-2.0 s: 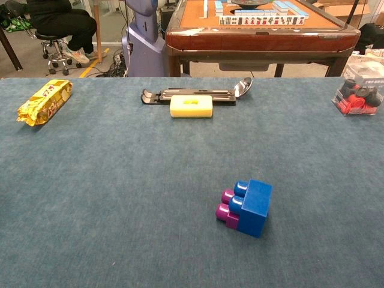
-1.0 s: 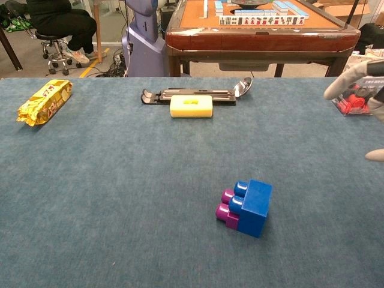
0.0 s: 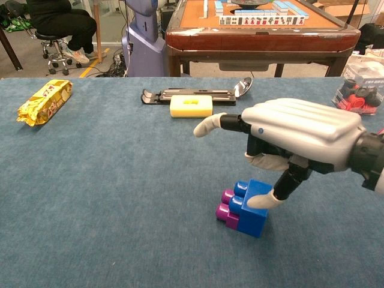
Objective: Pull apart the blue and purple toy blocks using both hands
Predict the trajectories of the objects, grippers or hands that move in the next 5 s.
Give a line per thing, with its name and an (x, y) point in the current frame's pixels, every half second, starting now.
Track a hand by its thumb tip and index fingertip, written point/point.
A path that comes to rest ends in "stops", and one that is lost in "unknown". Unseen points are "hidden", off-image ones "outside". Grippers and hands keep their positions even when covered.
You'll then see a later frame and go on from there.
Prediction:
blue toy block: (251, 208) (251, 208) (251, 208) (251, 208) (254, 202) (256, 196) (257, 194) (257, 194) (257, 194) (259, 196) (261, 185)
purple toy block: (229, 209) (229, 209) (229, 209) (230, 209) (235, 209) (238, 207) (238, 206) (238, 206) (238, 206) (239, 208) (240, 195)
right robot hand: (248, 203)/(196, 134) (239, 216)/(186, 152) (239, 222)/(188, 161) (245, 222)/(197, 163) (256, 218)/(211, 160) (264, 212)/(220, 158) (269, 211)/(224, 160) (271, 211)/(226, 161) (271, 212)/(231, 172) (272, 211)/(241, 182) (273, 199)/(242, 169)

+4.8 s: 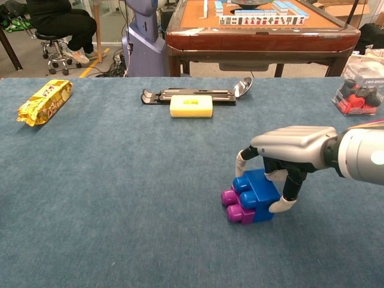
blue toy block: (257, 195) (266, 170) (286, 105) (298, 47) (269, 33) (243, 31) (228, 36) (219, 41) (215, 44) (213, 45) (213, 46)
purple toy block: (238, 206) (244, 178) (258, 112) (266, 53) (237, 37) (211, 32) (198, 36) (190, 41) (186, 44) stops
left robot hand: outside outside outside (116, 71)/(122, 17) (151, 41)/(150, 2) (169, 38)/(165, 0) (183, 51)/(176, 2) (192, 59)/(181, 6) (195, 58)/(184, 14) (198, 57)/(190, 24) (202, 56)/(193, 29)
right robot hand: (270, 209)/(239, 180) (278, 184)/(248, 153) (296, 120)/(268, 82) (307, 63)/(280, 19) (278, 50)/(255, 2) (251, 47)/(231, 0) (236, 51)/(219, 4) (227, 55)/(211, 9) (224, 58)/(208, 12) (222, 60)/(207, 14) (222, 61)/(208, 15)

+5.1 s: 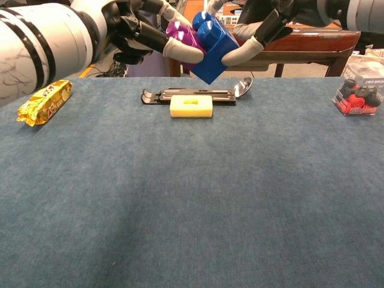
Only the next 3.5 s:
blue toy block: (214, 46) (215, 45) (215, 50) (230, 62) (247, 88) (256, 117) (262, 165) (270, 181)
purple toy block: (184, 44) (186, 43) (181, 48) (175, 63) (169, 95) (177, 157) (140, 194) (130, 200)
left robot hand: (202, 56)/(193, 29) (204, 55)/(194, 28) (196, 59)/(185, 31) (188, 76)/(179, 46) (178, 114)/(176, 80) (174, 151)/(180, 112) (155, 157)/(164, 99) (87, 139)/(93, 75)
right robot hand: (223, 61)/(208, 16) (224, 59)/(210, 14) (226, 62)/(209, 20) (241, 74)/(222, 35) (260, 99)/(237, 65) (267, 128)/(245, 99) (276, 128)/(248, 81) (316, 116)/(285, 57)

